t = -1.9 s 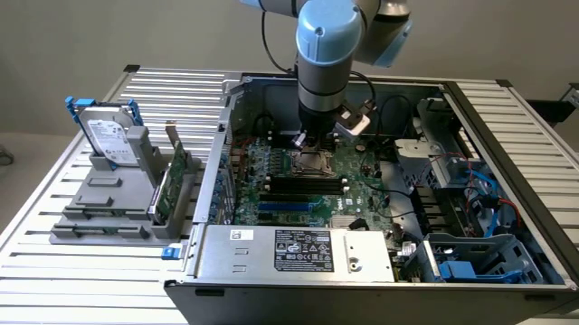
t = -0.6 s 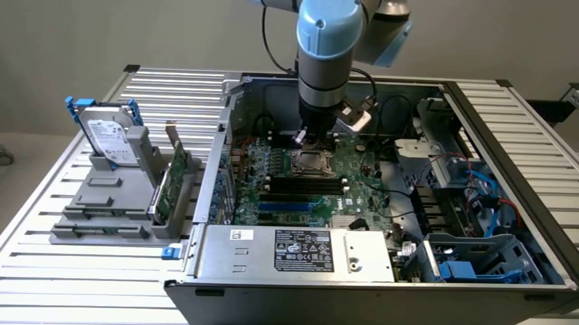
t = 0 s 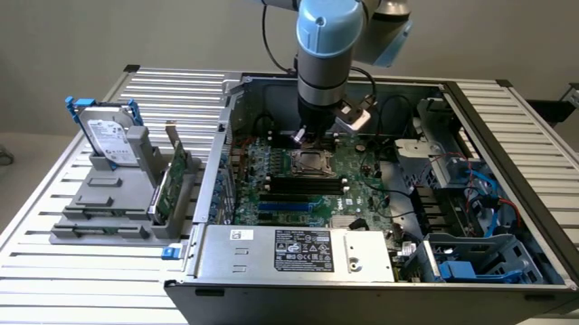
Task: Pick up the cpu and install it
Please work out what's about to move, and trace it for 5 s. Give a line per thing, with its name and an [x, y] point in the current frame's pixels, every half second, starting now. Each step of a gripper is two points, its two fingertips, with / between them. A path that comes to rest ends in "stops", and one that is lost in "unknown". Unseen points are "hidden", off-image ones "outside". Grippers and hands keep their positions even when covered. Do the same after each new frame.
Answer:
gripper: [315, 144]/[316, 144] [313, 144]/[313, 144] [311, 142]/[311, 142] [309, 140]/[309, 140] [306, 139]/[307, 139] [306, 138]/[306, 138] [305, 138]/[306, 137] [305, 137]/[305, 137] [305, 137]/[305, 137] [307, 137]/[307, 137] [310, 138]/[310, 137]

